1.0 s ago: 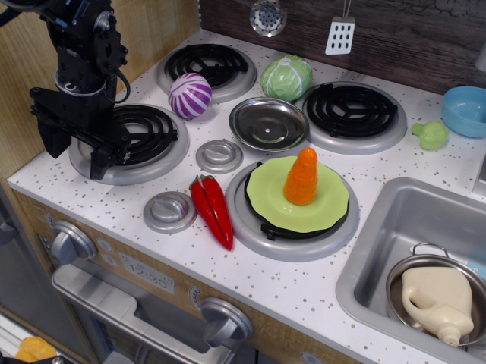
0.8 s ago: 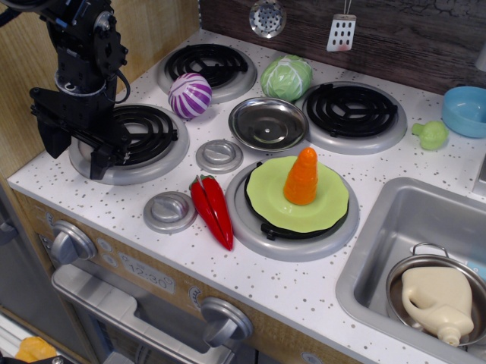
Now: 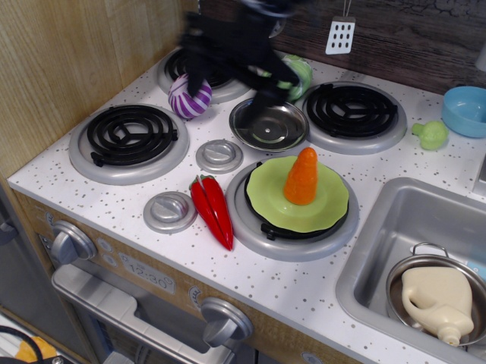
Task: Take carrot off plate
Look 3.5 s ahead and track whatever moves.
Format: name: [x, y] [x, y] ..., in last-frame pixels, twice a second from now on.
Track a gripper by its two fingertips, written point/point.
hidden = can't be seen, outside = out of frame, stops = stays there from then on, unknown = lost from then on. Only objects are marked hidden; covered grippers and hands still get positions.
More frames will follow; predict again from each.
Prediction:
orange toy carrot: [302, 179] [302, 179] [302, 179] [295, 176] [283, 174] [298, 148] [344, 133] [359, 154]
black robot gripper: [192, 95]/[243, 127] [272, 106]/[321, 134] [284, 136]/[336, 164] [264, 154]/[312, 177] [265, 169]/[298, 182] [282, 141]/[316, 154] [330, 127]/[363, 141] [344, 148]/[376, 161]

